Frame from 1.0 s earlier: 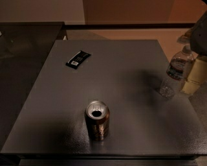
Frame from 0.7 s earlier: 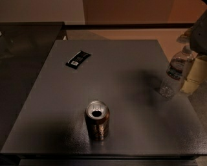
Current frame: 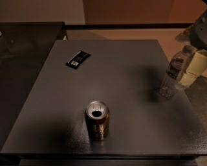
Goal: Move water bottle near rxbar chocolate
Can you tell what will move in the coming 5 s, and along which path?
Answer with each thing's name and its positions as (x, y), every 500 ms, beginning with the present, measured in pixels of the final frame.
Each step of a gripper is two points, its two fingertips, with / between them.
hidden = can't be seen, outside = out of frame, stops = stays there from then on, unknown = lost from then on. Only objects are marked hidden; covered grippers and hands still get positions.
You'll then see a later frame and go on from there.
clear plastic water bottle: (176, 73) (176, 73) (176, 73) (176, 73) (176, 73) (176, 73) (176, 73) (174, 71) (166, 65) (150, 57) (135, 54)
robot gripper: (179, 87)/(177, 39) (184, 81)/(183, 37) (191, 81)/(188, 40) (192, 84)/(188, 45) (186, 88)/(180, 50) (178, 86)/(174, 53) (173, 82)/(170, 57) (166, 75)/(167, 58) (157, 65)/(159, 52) (141, 57)/(144, 45) (126, 53)/(129, 42)

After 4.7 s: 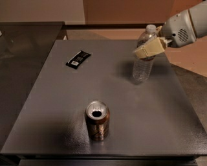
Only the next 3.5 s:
clear plastic water bottle: (145, 54) (130, 53) (114, 52) (102, 51) (92, 49) (92, 48) stops
robot gripper: (136, 54)/(139, 43) (120, 52)/(124, 41) (105, 50)/(109, 40) (92, 50)/(96, 40) (81, 48)/(85, 39) stops

